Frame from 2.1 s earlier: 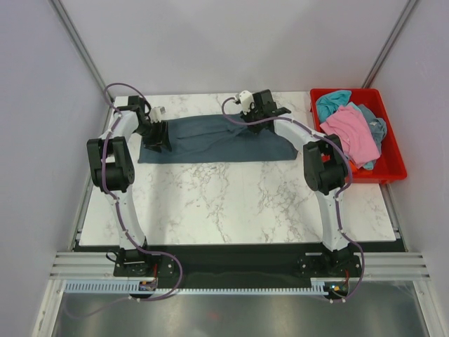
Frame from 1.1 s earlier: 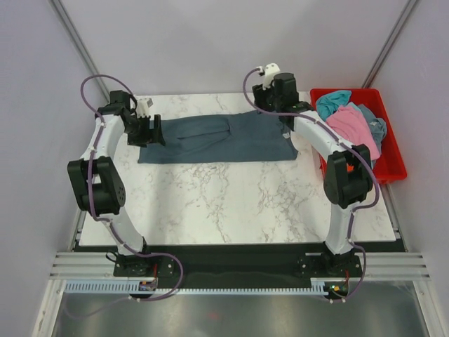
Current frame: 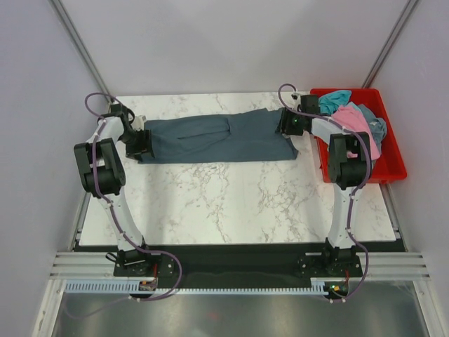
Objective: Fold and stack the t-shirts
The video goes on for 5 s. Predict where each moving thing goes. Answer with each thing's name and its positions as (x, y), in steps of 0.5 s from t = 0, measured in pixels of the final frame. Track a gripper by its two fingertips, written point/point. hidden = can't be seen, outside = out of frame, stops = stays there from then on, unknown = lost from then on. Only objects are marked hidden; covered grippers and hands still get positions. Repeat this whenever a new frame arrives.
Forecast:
dark blue-gray t-shirt: (221, 139) (222, 138) (222, 137) (222, 136) (222, 135) (222, 135) (220, 136) (217, 138) (212, 144) stops
robot's left gripper: (143, 160)/(154, 158) (148, 167)/(148, 167) (147, 177)/(147, 177) (141, 155)/(150, 154) (144, 138)/(157, 139) (142, 137)/(153, 138) (147, 137)/(148, 137) (147, 151)/(147, 151) (150, 171)/(150, 171) (136, 152)/(152, 154) (136, 154)/(151, 156)
robot's right gripper: (276, 132)/(286, 133) (281, 128)/(281, 128) (279, 118)/(279, 118) (276, 114)/(291, 113) (273, 124)/(286, 124) (272, 137)/(285, 137) (271, 134)/(284, 134) (270, 129)/(282, 129) (266, 120)/(278, 120) (266, 115)/(279, 117) (267, 126)/(278, 132)

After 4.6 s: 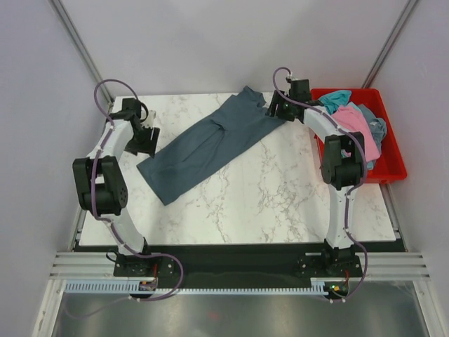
dark blue-gray t-shirt: (210, 145) (210, 145) (210, 145) (209, 147) (209, 150) (211, 153) (216, 155) (220, 157) (220, 156) (219, 157) (217, 159)
robot's left gripper: (138, 154)/(153, 156) (135, 154)/(150, 156) (135, 159)/(146, 161) (142, 166)/(142, 166) (151, 185)/(151, 185) (156, 194)/(156, 194) (169, 200)/(169, 200) (180, 204)/(180, 204) (182, 184)/(182, 184) (185, 185)/(185, 185) (163, 179)/(182, 190)
robot's right gripper: (266, 115)/(278, 118) (267, 126)/(278, 132) (267, 124)/(275, 128) (270, 123)/(271, 124) (262, 117)/(263, 117) (258, 112)/(258, 112) (258, 113)/(259, 113) (260, 113)/(261, 113) (261, 109)/(265, 110) stops

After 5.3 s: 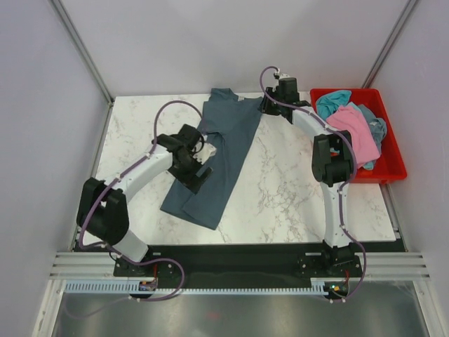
dark blue-gray t-shirt: (217, 159) (217, 159) (217, 159) (218, 160) (222, 164) (225, 167) stops
robot's left gripper: (180, 178)/(196, 192) (203, 191)/(216, 206) (220, 209)/(231, 219) (223, 211)/(234, 220) (242, 217)/(252, 227) (245, 205)/(255, 220) (214, 151)/(231, 163) (182, 219)/(198, 213) (179, 213)/(193, 203) (178, 217)/(191, 207) (187, 170)/(201, 166)
robot's right gripper: (258, 109)/(264, 110) (252, 115)/(258, 117) (251, 115)/(257, 117) (253, 112)/(259, 115) (252, 111)/(258, 113) (254, 107)/(264, 112) (270, 128)/(283, 135) (271, 207)/(284, 218) (260, 209)/(272, 218) (243, 211)/(255, 220) (242, 155)/(254, 162)

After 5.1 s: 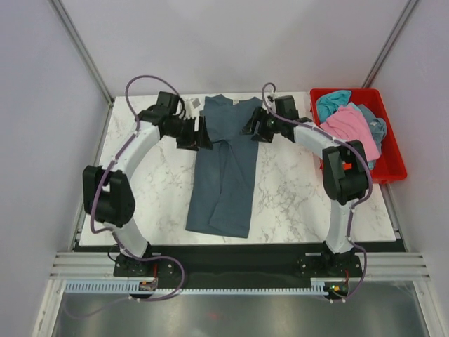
dark blue-gray t-shirt: (225, 167) (225, 167) (226, 162) (227, 157) stops
robot's left gripper: (198, 149)/(212, 147) (205, 132)/(219, 134) (209, 135)/(224, 138) (210, 131)/(226, 134) (201, 106)/(201, 106) (182, 177)/(201, 176) (187, 220)/(202, 210) (189, 219)/(203, 209) (192, 216)/(202, 208) (195, 214)/(200, 210) (199, 215)/(200, 214)
robot's right gripper: (240, 134)/(252, 140) (236, 129)/(248, 132) (235, 123)/(248, 125) (235, 118)/(249, 120) (249, 100)/(263, 102) (262, 172)/(271, 178) (259, 208)/(271, 220) (254, 209)/(266, 219) (248, 212)/(259, 221) (247, 215)/(257, 222) (249, 216)/(256, 221)

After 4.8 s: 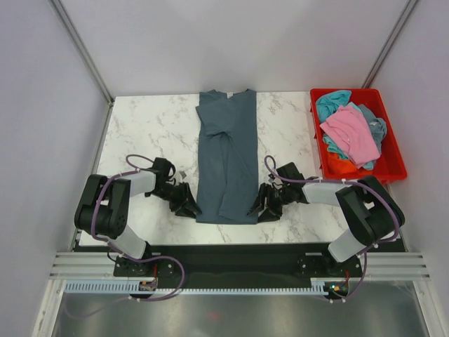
dark blue-gray t-shirt: (227, 157) (227, 157) (228, 146) (228, 136) (228, 132) (227, 129) stops
robot's left gripper: (196, 216)/(201, 212) (199, 214)/(199, 214) (200, 196)/(200, 196) (203, 157)/(203, 157) (203, 137)/(203, 137) (203, 126)/(203, 126) (196, 120)/(205, 119) (190, 129)/(206, 127) (191, 164)/(205, 159) (192, 167)/(206, 162) (195, 165)/(208, 159)
robot's right gripper: (248, 215)/(257, 222) (255, 219)/(255, 219) (260, 194)/(260, 194) (258, 159)/(258, 159) (251, 133)/(251, 133) (249, 129)/(249, 129) (249, 124)/(251, 124) (249, 128)/(263, 130) (253, 155)/(263, 161) (252, 156)/(261, 163) (253, 159)/(261, 166)

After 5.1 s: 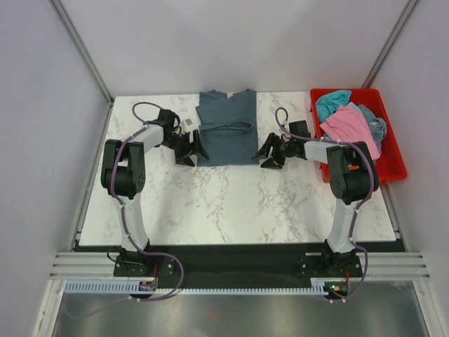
dark blue-gray t-shirt: (227, 128) (227, 128) (227, 128) (227, 129) (225, 136) (223, 142) (222, 142) (222, 141) (222, 136) stops
robot's left gripper: (195, 165)/(208, 159) (197, 165)/(207, 159) (201, 164)/(203, 163) (203, 162)/(203, 162) (199, 161)/(199, 161) (197, 175)/(197, 175) (197, 143)/(197, 143) (198, 131)/(198, 131) (196, 124)/(196, 124) (186, 114)/(202, 113) (184, 128)/(200, 124)
robot's right gripper: (253, 159)/(261, 166) (250, 159)/(257, 166) (252, 161)/(255, 164) (256, 163)/(256, 163) (259, 154)/(259, 154) (259, 164)/(259, 164) (251, 133)/(251, 133) (244, 125)/(244, 125) (241, 116)/(241, 116) (231, 112)/(244, 116) (232, 103)/(244, 107)

